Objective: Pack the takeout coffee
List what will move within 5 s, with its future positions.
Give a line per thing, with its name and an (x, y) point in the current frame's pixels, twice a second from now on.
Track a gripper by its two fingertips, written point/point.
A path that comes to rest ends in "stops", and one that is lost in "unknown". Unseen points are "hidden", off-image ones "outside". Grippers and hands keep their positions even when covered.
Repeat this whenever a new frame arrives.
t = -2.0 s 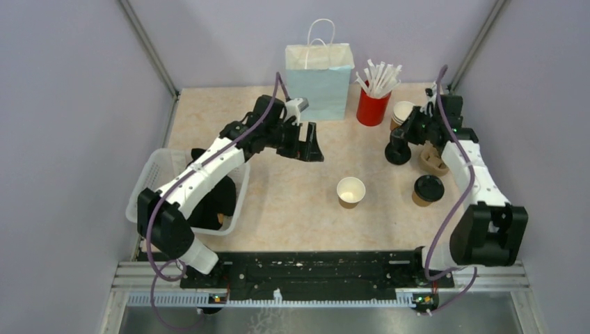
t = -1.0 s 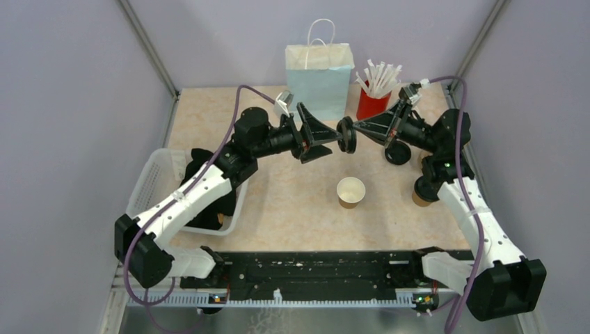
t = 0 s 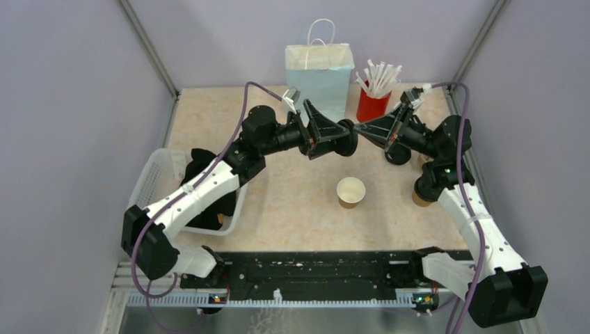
black cup lid: (346, 137) (348, 138) (348, 138) (348, 137) (348, 137) (347, 137) (349, 143) (354, 153) (359, 163) (355, 178) (349, 188)
robot's left gripper: (339, 145)/(348, 131) (335, 145)/(345, 131) (338, 144)/(348, 130) (340, 143)/(350, 129) (341, 142)/(350, 128) (340, 142)/(349, 129) (340, 142)/(349, 129) (337, 144)/(348, 132) (341, 149)/(363, 146) (342, 177)/(364, 186) (339, 179)/(360, 190)
robot's right gripper: (354, 125)/(354, 126) (354, 126)/(353, 126) (354, 125)/(354, 126) (353, 125)/(353, 125) (353, 125)/(353, 125) (353, 126)/(353, 126) (352, 126)/(352, 126) (352, 127)/(353, 132) (403, 131)/(417, 136) (418, 145)/(436, 151) (419, 146)/(440, 153)

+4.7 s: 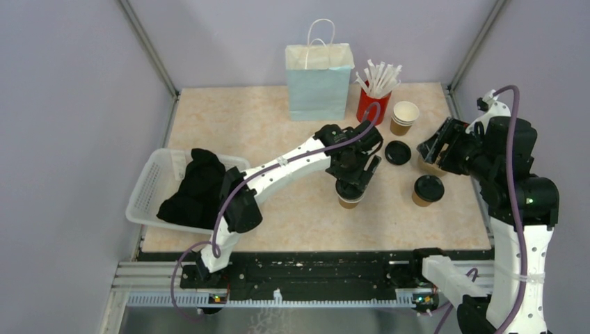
robot's left gripper: (340, 178)/(361, 188) (340, 178)/(361, 189) (341, 180)/(362, 192) (343, 180)/(364, 193) (341, 178)/(363, 192) (313, 179)/(337, 183) (327, 180)/(346, 179) (336, 183)/(353, 182) (338, 186)/(353, 185) (339, 186)/(352, 185) (340, 187)/(348, 186)
robot's right gripper: (420, 145)/(441, 152) (419, 147)/(440, 154) (418, 148)/(439, 154) (416, 148)/(437, 155) (416, 148)/(436, 155) (387, 164)/(404, 171) (363, 195)/(372, 202) (360, 194)/(369, 202) (357, 190)/(364, 197) stops

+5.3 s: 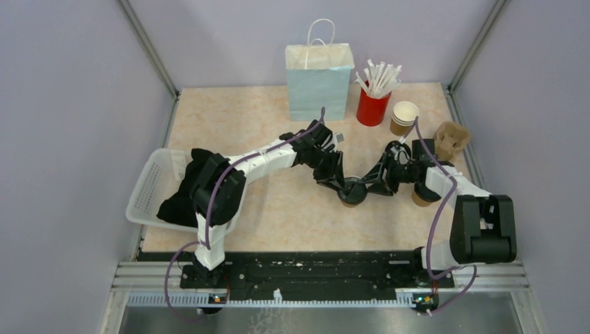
robot's left gripper: (339, 190)/(346, 189) (338, 187)/(349, 186) (340, 181)/(352, 180) (342, 178)/(354, 177) (340, 177)/(355, 176) (334, 186)/(346, 183) stops

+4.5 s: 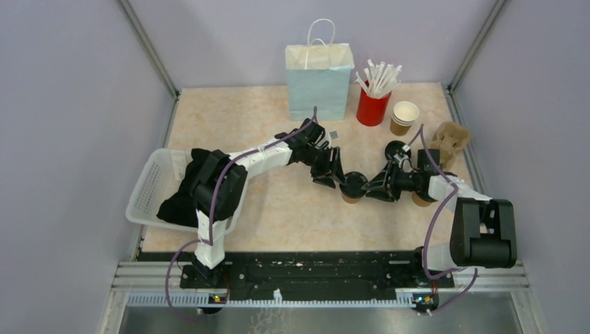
black cup lid: (354, 185) (353, 185) (353, 185) (354, 185) (354, 185) (354, 185) (354, 185) (354, 185) (353, 184) (354, 186) (373, 196)
brown paper cup: (353, 187) (353, 187) (353, 187) (353, 187) (353, 187) (353, 187) (353, 187) (353, 187) (353, 187) (353, 189) (372, 199)
robot's right gripper: (363, 188)/(367, 194) (362, 180)/(365, 187) (359, 184)/(365, 194) (361, 186)/(366, 194) (368, 181)/(373, 188) (370, 184)/(373, 188) (369, 185)/(372, 189) (368, 185)/(371, 189) (368, 186)/(371, 189) (365, 179)/(370, 183) (363, 167)/(372, 172)

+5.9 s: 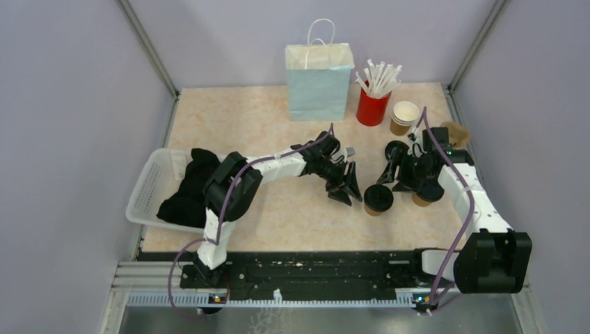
robot's right gripper: (378, 183)/(392, 189) (379, 185)/(391, 191) (383, 184)/(397, 190) (379, 193)/(392, 200) (378, 196)/(387, 204) (376, 194)/(386, 203) (378, 189)/(391, 200) (380, 187)/(389, 194) (381, 187)/(389, 193) (379, 188)/(388, 195) (379, 192)/(388, 198)

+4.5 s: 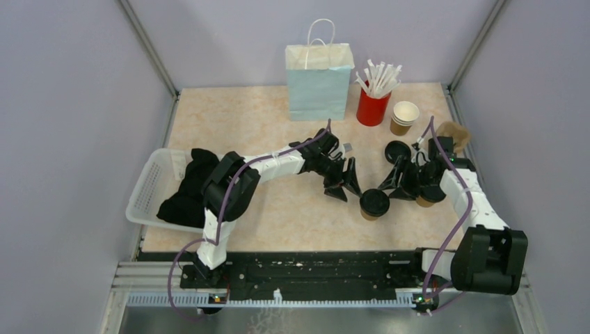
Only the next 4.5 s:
light blue paper bag: (319, 81) (319, 81) (319, 81) (319, 81) (319, 81) (319, 81) (319, 81) (319, 82) (313, 95) (306, 141)
robot's left gripper: (348, 200)/(362, 196) (350, 202)/(362, 198) (351, 202)/(362, 200) (352, 195)/(369, 193) (327, 166)/(347, 164) (270, 54)/(292, 49) (281, 60)/(292, 58) (288, 58)/(288, 58) (282, 82)/(282, 82) (276, 125)/(276, 125)
robot's right gripper: (379, 189)/(388, 195) (379, 192)/(388, 199) (378, 194)/(387, 201) (381, 188)/(394, 196) (381, 177)/(399, 185) (376, 171)/(394, 179) (376, 173)/(393, 180) (380, 163)/(398, 171) (392, 150)/(413, 157) (407, 138)/(424, 147)

